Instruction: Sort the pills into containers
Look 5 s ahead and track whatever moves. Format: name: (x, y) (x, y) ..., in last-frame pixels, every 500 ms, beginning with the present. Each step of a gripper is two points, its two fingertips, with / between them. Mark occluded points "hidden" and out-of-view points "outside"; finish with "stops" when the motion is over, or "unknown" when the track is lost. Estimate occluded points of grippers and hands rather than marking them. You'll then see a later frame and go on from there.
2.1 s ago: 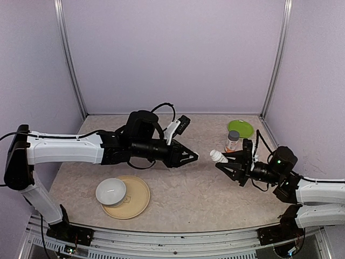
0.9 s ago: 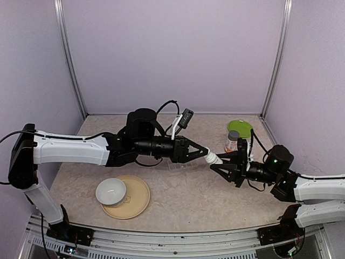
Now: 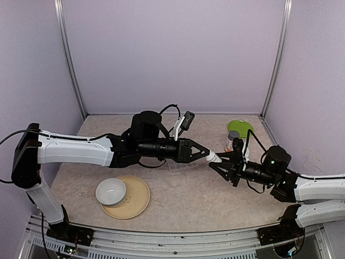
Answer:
small white pill bottle: (214, 158) (214, 157) (214, 155) (213, 152) (213, 150) (213, 151) (213, 152) (212, 153) (214, 154) (214, 156) (213, 157)
small white bottle cap: (209, 155) (208, 153) (208, 151) (208, 146) (207, 144) (208, 146) (208, 148) (207, 149) (209, 151) (208, 153) (207, 154)
robot's left gripper: (205, 152)/(209, 153) (207, 150)/(210, 151) (207, 155)/(209, 159) (200, 155)/(206, 167) (196, 132)/(210, 140) (198, 142)/(210, 147) (201, 145)/(208, 148) (203, 147)/(206, 148) (205, 149)/(208, 149) (205, 153)/(209, 151) (204, 154)/(207, 154)
robot's right gripper: (210, 163)/(213, 157) (211, 161)/(214, 154) (210, 163)/(212, 156) (211, 158)/(214, 152) (208, 156)/(211, 151) (208, 157)/(211, 151) (208, 158)/(211, 152) (208, 159)/(211, 153) (211, 160)/(214, 153) (210, 161)/(214, 154) (208, 164)/(213, 157)

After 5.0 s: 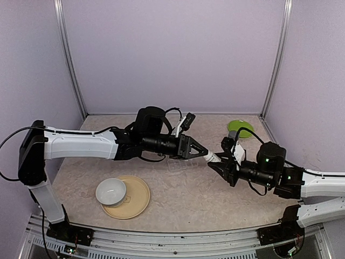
small white pill bottle: (213, 158) (212, 156) (210, 155) (208, 153) (206, 152) (199, 153) (199, 150) (202, 149) (201, 153) (201, 158) (205, 159)
small white bottle cap: (207, 154) (207, 153) (205, 151) (203, 149) (201, 148) (194, 148) (194, 145) (197, 144) (195, 148) (195, 154) (199, 156)
robot's left gripper: (204, 154)/(207, 154) (206, 154)/(207, 156) (202, 144)/(208, 146) (201, 142)/(213, 141) (201, 144)/(213, 143) (202, 142)/(213, 140) (200, 140)/(211, 138) (198, 139)/(208, 137) (201, 140)/(211, 138) (194, 140)/(205, 137) (191, 150)/(201, 147)
robot's right gripper: (209, 163)/(213, 157) (210, 166)/(212, 160) (208, 159)/(212, 154) (207, 157)/(210, 152) (204, 158)/(208, 153) (196, 160)/(200, 155) (195, 158)/(198, 152) (201, 154)/(206, 149) (196, 161)/(200, 155) (199, 164)/(202, 157) (202, 164)/(206, 157)

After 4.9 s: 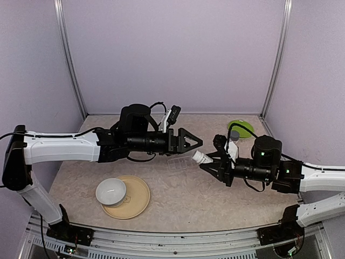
small white pill bottle: (204, 159) (207, 157) (208, 157) (208, 157) (196, 150) (164, 139) hidden (127, 147) stops
small white bottle cap: (198, 156) (201, 154) (202, 154) (203, 155) (191, 147) (160, 137) hidden hidden hidden hidden hidden
robot's left gripper: (190, 146)/(202, 143) (196, 152)/(203, 150) (200, 153)/(203, 152) (201, 152)/(204, 152) (191, 145)/(194, 144) (157, 132)/(162, 133) (131, 135)/(136, 135) (123, 143)/(128, 144) (120, 143)/(129, 144) (123, 138)/(140, 140) (144, 148)/(160, 154)
robot's right gripper: (201, 166)/(204, 158) (204, 163)/(208, 155) (204, 163)/(208, 155) (205, 163)/(209, 157) (201, 172)/(214, 151) (207, 163)/(224, 147) (210, 160)/(228, 145) (211, 159)/(229, 145) (211, 160)/(228, 146) stops

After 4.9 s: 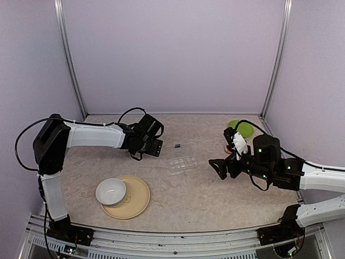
pill bottle with orange and white label: (232, 142) (232, 142) (232, 142) (232, 142) (232, 142) (231, 142) (230, 143) (229, 143) (229, 143) (224, 145) (212, 149)
gray bottle cap: hidden hidden hidden (233, 135) hidden hidden (232, 135) (231, 135) (230, 135) (225, 137) (213, 140)
robot's left gripper: (141, 143)/(157, 148) (150, 158)/(165, 165) (159, 165)/(174, 173) (173, 169)/(188, 177) (183, 172)/(197, 180) (179, 167)/(196, 176) (166, 151)/(187, 158) (164, 151)/(185, 158) (163, 153)/(184, 159) (162, 154)/(183, 161) (144, 148)/(166, 152)
robot's right gripper: (210, 161)/(227, 148) (211, 160)/(228, 147) (216, 157)/(235, 145) (231, 145)/(250, 140) (231, 144)/(250, 141) (226, 137)/(244, 135) (230, 133)/(237, 132) (231, 130)/(238, 129) (224, 135)/(238, 132) (227, 136)/(234, 134) (209, 144)/(217, 139)

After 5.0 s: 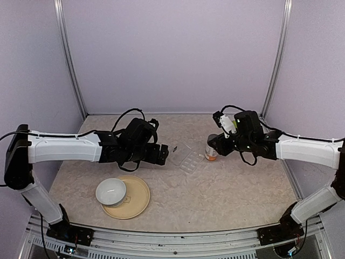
pill bottle with orange and white label: (212, 148) (197, 174) (193, 179) (188, 184) (187, 186) (187, 186) (187, 186) (191, 177) (196, 163) (207, 159) (214, 156)
gray bottle cap: (213, 140) (197, 166) (193, 171) (189, 176) (187, 179) (187, 179) (188, 179) (189, 169) (190, 154) (197, 150) (203, 149)
robot's left gripper: (146, 149)/(168, 153) (129, 139)/(151, 140) (139, 142)/(161, 145) (155, 147)/(175, 157) (178, 155)/(190, 174) (184, 171)/(191, 189) (186, 176)/(191, 188) (187, 175)/(191, 185) (189, 150)/(191, 163) (197, 144)/(197, 159) (204, 141)/(205, 156)
robot's right gripper: (211, 142)/(219, 138) (195, 169)/(202, 161) (184, 185)/(189, 175) (182, 182)/(193, 163) (202, 177)/(216, 158) (210, 171)/(227, 156) (211, 172)/(228, 156) (209, 174)/(225, 158) (208, 184)/(213, 160) (216, 179)/(215, 148) (215, 175)/(211, 151)

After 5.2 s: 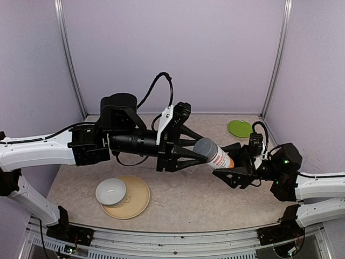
pill bottle with orange and white label: (216, 155) (217, 147) (215, 144) (206, 151) (205, 149) (213, 139) (215, 140) (212, 149) (213, 151) stops
gray bottle cap: (205, 149) (207, 138) (205, 135) (196, 141) (194, 138) (203, 128) (205, 129) (200, 139) (195, 141) (189, 140) (185, 139)
robot's left gripper: (204, 141)/(206, 157) (205, 132)/(212, 141) (191, 128)/(209, 136) (199, 128)/(213, 137) (203, 129)/(216, 141) (199, 135)/(211, 148) (189, 125)/(203, 136) (198, 132)/(206, 141) (198, 133)/(205, 138) (190, 132)/(199, 133) (170, 133)/(181, 134)
robot's right gripper: (214, 171)/(212, 153) (214, 159)/(216, 143) (211, 155)/(216, 142) (199, 165)/(201, 153) (196, 162)/(199, 150) (210, 144)/(216, 135) (211, 149)/(216, 138) (207, 160)/(210, 148) (208, 160)/(211, 148) (209, 161)/(213, 149) (212, 161)/(217, 148)

